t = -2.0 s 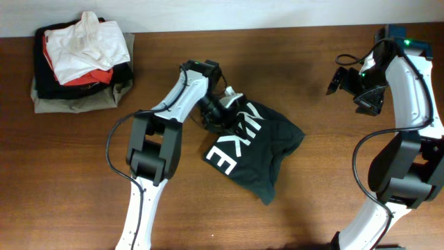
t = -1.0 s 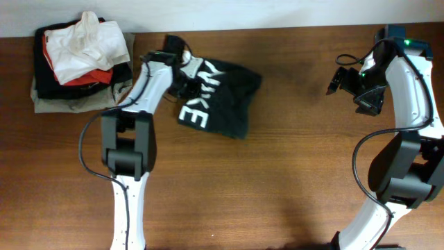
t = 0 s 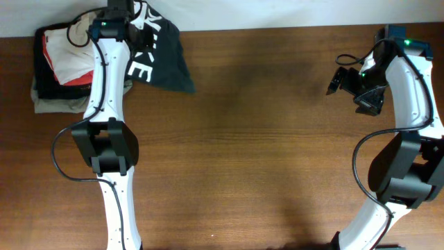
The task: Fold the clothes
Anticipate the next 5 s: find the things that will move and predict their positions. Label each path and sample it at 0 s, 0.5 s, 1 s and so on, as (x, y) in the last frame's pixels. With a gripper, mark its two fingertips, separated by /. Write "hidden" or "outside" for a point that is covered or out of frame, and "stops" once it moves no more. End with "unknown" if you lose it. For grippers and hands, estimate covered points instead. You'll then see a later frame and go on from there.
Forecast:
black folded Nike T-shirt: (157, 53) (130, 43) (124, 38) (122, 36) (101, 35) (80, 34) (74, 36) (76, 42) stops
robot's left gripper: (142, 41)/(144, 41) (112, 28)/(114, 28) (108, 18)/(110, 18) (103, 14)/(105, 14) (75, 16)/(77, 15) (43, 20)/(45, 19) (25, 37)/(47, 29) (44, 14)/(47, 13) (89, 32)/(91, 32) (48, 4)/outside (63, 23)/(97, 14)
robot's right gripper: (328, 93)/(356, 110) (328, 93)/(356, 110) (328, 93)/(356, 110) (328, 93)/(356, 110) (328, 93)/(356, 110) (328, 93)/(356, 110) (328, 93)/(356, 110) (328, 93)/(356, 110) (328, 93)/(356, 110) (328, 93)/(356, 110) (319, 96)/(345, 115)

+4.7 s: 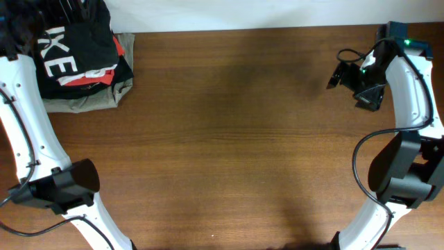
robot's left gripper: (51, 2)/outside (63, 23)/(97, 14) (64, 23)/(97, 14) (64, 23)/(97, 14) (64, 23)/(98, 14) (64, 23)/(98, 14) (64, 23)/(98, 14) (64, 23)/(98, 14) (64, 23)/(98, 14) (73, 21)/(107, 13) (125, 52)/(167, 62)
robot's right gripper: (328, 88)/(355, 105) (329, 94)/(359, 114) (336, 127)/(373, 141) (350, 150)/(393, 162) (327, 160)/(364, 164) (317, 147)/(352, 147) (312, 147)/(348, 142) (305, 154)/(340, 149) stops

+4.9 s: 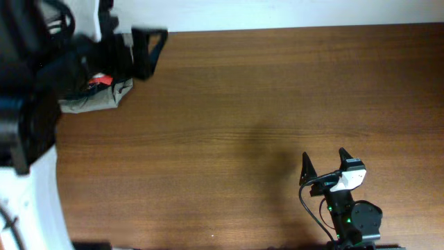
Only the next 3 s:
robot's left gripper: (118, 22)/(163, 33) (132, 165)/(171, 176) (133, 158)/(169, 165) (109, 153)/(148, 154) (103, 162)/(140, 157) stops

